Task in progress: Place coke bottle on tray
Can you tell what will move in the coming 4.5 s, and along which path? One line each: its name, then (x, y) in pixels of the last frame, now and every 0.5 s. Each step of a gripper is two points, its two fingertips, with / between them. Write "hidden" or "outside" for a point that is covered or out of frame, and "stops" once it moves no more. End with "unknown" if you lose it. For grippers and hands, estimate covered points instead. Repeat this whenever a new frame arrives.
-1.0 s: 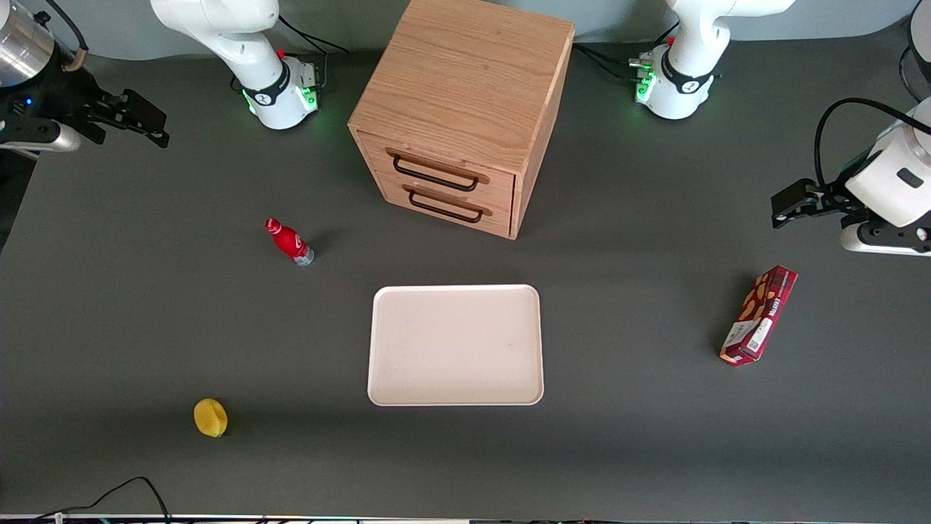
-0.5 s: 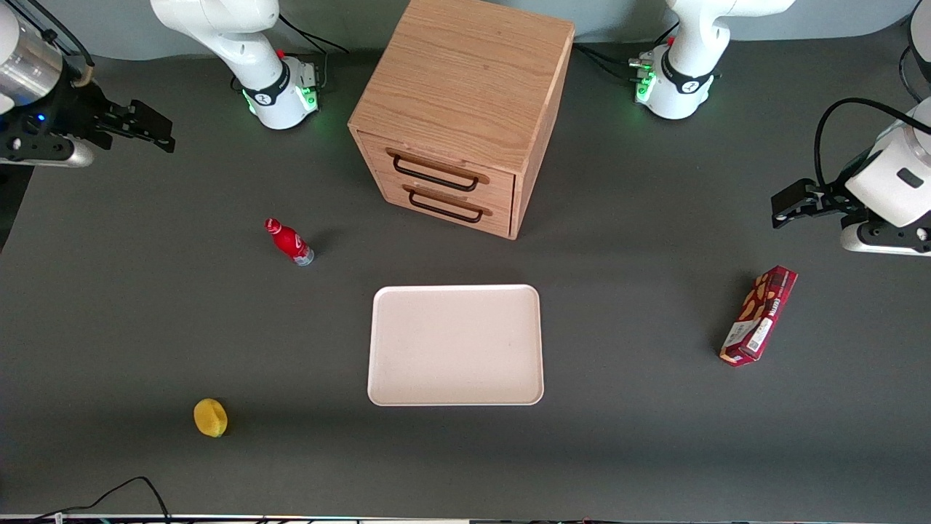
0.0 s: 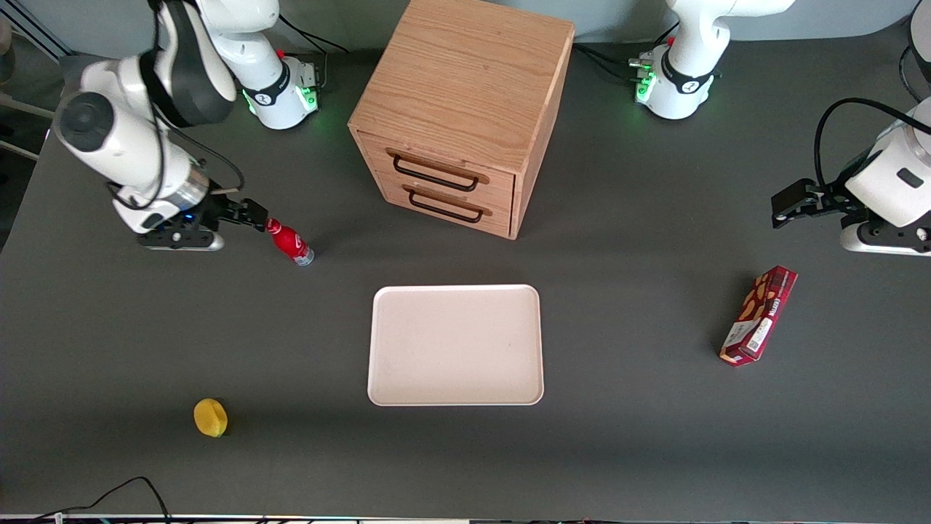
red coke bottle: (291, 243) (291, 243) (293, 242) (274, 230) (274, 247) (352, 328) (377, 358) (378, 365) stops
gripper: (219, 228)/(263, 228) (257, 234)/(292, 235) (274, 235)/(287, 235) (245, 219)/(260, 219) (239, 237)/(256, 238) (333, 334)/(348, 339) (354, 355)/(367, 361) (356, 363)/(371, 370) (334, 340)/(378, 358) (187, 192)/(249, 197)

